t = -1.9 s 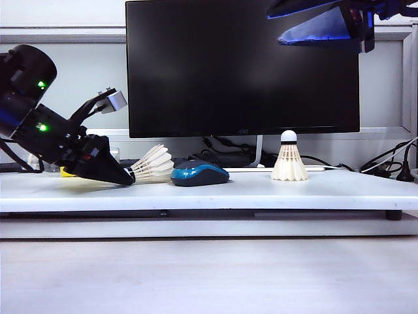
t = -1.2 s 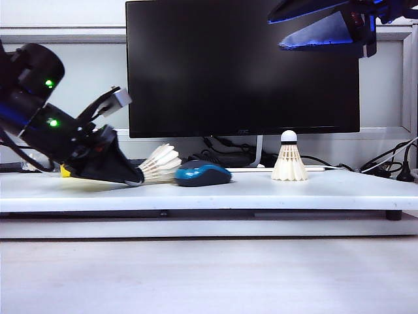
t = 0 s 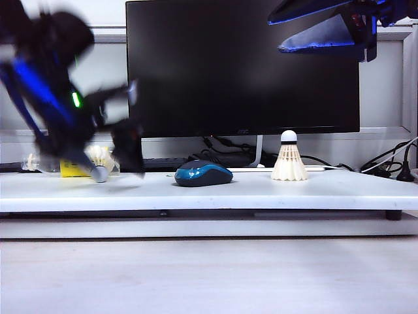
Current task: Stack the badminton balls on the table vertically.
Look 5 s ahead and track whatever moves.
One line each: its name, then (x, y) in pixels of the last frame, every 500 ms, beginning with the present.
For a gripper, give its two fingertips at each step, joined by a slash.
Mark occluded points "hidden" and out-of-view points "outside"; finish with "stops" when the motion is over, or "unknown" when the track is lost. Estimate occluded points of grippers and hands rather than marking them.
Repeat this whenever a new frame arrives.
white feather shuttlecock: (98, 163) (96, 163) (95, 163) (95, 163) (95, 163) (95, 163) (95, 163) (96, 163) (99, 163) (106, 165) (120, 165)
robot's left gripper: (107, 184)/(149, 181) (112, 101)/(116, 137) (100, 127)/(93, 163) (72, 137)/(110, 148) (68, 160)/(117, 155) (76, 169)/(112, 164) (81, 184)/(117, 178) (89, 184)/(121, 177) (97, 184)/(116, 180) (121, 191)/(136, 185) (128, 187)/(150, 171)
robot's right gripper: (267, 19)/(276, 46) (267, 20)/(276, 47) (268, 20)/(276, 48) (268, 20)/(276, 48) (267, 20)/(276, 48) (268, 19)/(276, 47) (267, 17)/(275, 46) (267, 16)/(275, 45) (267, 16)/(275, 45) (268, 18)/(276, 49) (264, 26)/(273, 58)

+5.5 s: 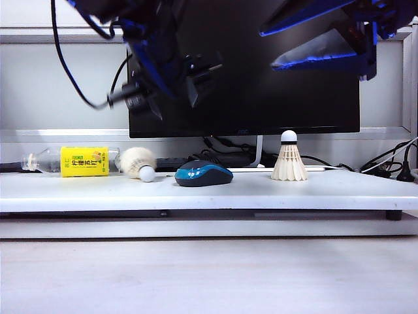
white feather shuttlecock: (139, 164) (148, 162) (148, 162) (148, 162) (148, 162) (148, 162) (148, 162) (145, 163) (140, 163) (158, 134) (200, 99)
robot's left gripper: (170, 118)/(201, 105) (146, 113)/(164, 131) (144, 130)/(133, 153) (159, 137)/(144, 156) (160, 157)/(141, 175) (165, 158)/(149, 175) (170, 165)/(152, 182) (174, 166)/(157, 182) (163, 172)/(151, 182) (175, 141)/(170, 153) (219, 70)/(227, 70)
robot's right gripper: (258, 31)/(268, 64) (268, 59)/(280, 89) (271, 65)/(283, 95) (278, 92)/(293, 120) (283, 107)/(298, 135) (283, 107)/(299, 136) (283, 107)/(299, 136) (283, 107)/(299, 136) (283, 106)/(298, 135) (282, 105)/(297, 134) (286, 116)/(303, 141)

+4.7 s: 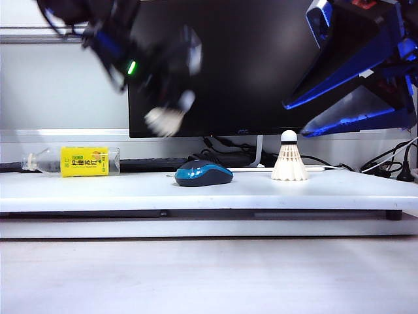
white feather shuttlecock: (169, 116) (218, 89) (262, 86) (275, 100) (287, 115) (291, 138) (291, 142) stops
robot's left gripper: (189, 104)/(193, 113) (232, 61)/(239, 57) (291, 67)/(300, 64) (295, 85)/(305, 83) (304, 97)/(315, 95) (306, 113)/(321, 111) (304, 107)/(320, 105) outside outside outside outside
robot's right gripper: (281, 105)/(297, 133) (303, 141)/(323, 161) (338, 175)/(362, 189) (338, 175)/(361, 188) (337, 174)/(360, 187) (335, 173)/(357, 186) (335, 172)/(357, 186) (323, 112)/(343, 125) outside outside outside

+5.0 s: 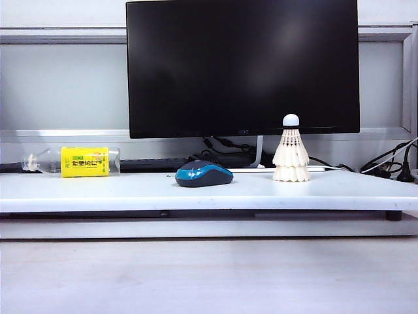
robot's left gripper: outside outside outside outside/(9, 56) outside/(13, 100) outside/(4, 136) outside/(1, 146) outside outside outside outside

